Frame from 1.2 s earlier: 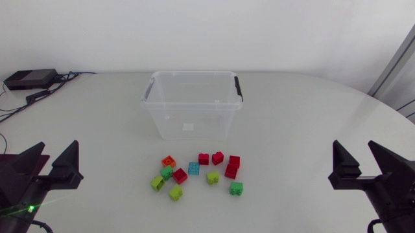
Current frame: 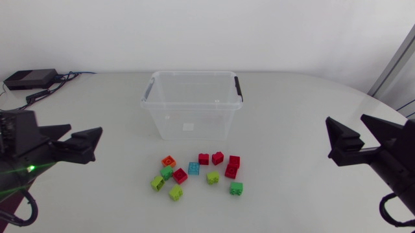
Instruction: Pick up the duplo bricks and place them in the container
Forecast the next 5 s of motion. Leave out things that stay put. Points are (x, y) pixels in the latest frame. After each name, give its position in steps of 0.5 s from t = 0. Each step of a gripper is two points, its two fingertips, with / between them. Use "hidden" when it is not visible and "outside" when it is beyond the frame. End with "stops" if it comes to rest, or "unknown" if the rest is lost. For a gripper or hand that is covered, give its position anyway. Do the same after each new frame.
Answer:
lime green duplo brick: (158, 183) (158, 183) (158, 183) hidden hidden (151, 101) (160, 84) (170, 82) (177, 81) (183, 99) (189, 118)
green duplo brick: (236, 188) (236, 188) (236, 188) (236, 188) (235, 188) (230, 187) (225, 185) (224, 187) (223, 175) (221, 138) (220, 100)
robot's left gripper: (72, 129)/(105, 133) (125, 162)/(147, 177) (145, 178)/(161, 194) (158, 186)/(164, 192) (152, 149)/(157, 153) (152, 108)/(158, 112) (163, 88)/(169, 91) (171, 91)/(176, 94) (171, 83)/(184, 87) (143, 99)/(165, 115) (150, 160)/(164, 181)
robot's right gripper: (321, 122)/(358, 119) (290, 142)/(318, 136) (272, 170)/(293, 151) (253, 192)/(264, 170) (241, 207)/(246, 189) (236, 202)/(240, 190) (227, 201)/(233, 184) (221, 205)/(226, 183) (227, 201)/(228, 194) (234, 155)/(237, 148) (225, 96)/(230, 91)

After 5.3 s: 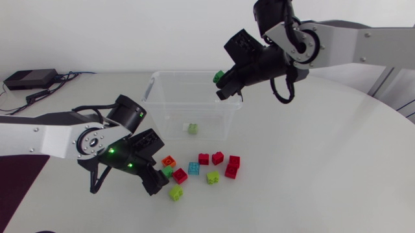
green duplo brick: (219, 78) (211, 102) (203, 126) (201, 131) (201, 131) (201, 131) (201, 131) (201, 131) (201, 131) (203, 131) (205, 132)
green duplo brick: (167, 172) (166, 169) (165, 165) (157, 128) (164, 79) (173, 68) (176, 68) (177, 73) (179, 78) (176, 95) (172, 114)
red duplo brick: (234, 162) (234, 162) (234, 162) (234, 162) (232, 159) (231, 158) (233, 156) (237, 154) (242, 151) (234, 130) (224, 105)
robot's left gripper: (155, 166)/(168, 187) (161, 170)/(171, 186) (165, 171)/(168, 177) (153, 140)/(158, 146) (164, 80)/(170, 84) (173, 74)/(179, 78) (175, 75)/(180, 79) (174, 77)/(180, 81) (176, 84)/(182, 87) (163, 79)/(181, 89) (140, 130)/(157, 149)
robot's right gripper: (217, 89)/(222, 85) (210, 91)/(227, 78) (239, 151)/(256, 128) (246, 177)/(257, 156) (238, 169)/(248, 150) (230, 169)/(240, 149) (223, 164)/(233, 146) (245, 162)/(254, 147) (240, 162)/(249, 147) (244, 152)/(248, 144) (239, 102)/(246, 94)

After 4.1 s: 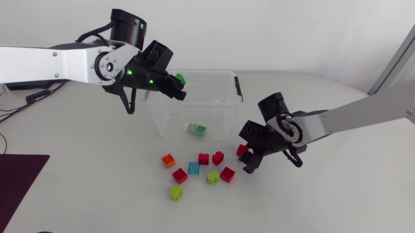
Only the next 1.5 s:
green duplo brick: (180, 80) (175, 99) (171, 118) (167, 133)
red duplo brick: (243, 151) (232, 125) (222, 99) (214, 79)
robot's left gripper: (178, 87)/(183, 90) (152, 67)/(173, 78) (143, 135)/(159, 154) (160, 149)/(172, 167)
robot's right gripper: (239, 163)/(246, 150) (249, 145)/(254, 138) (234, 91)/(241, 84) (210, 88)/(218, 81)

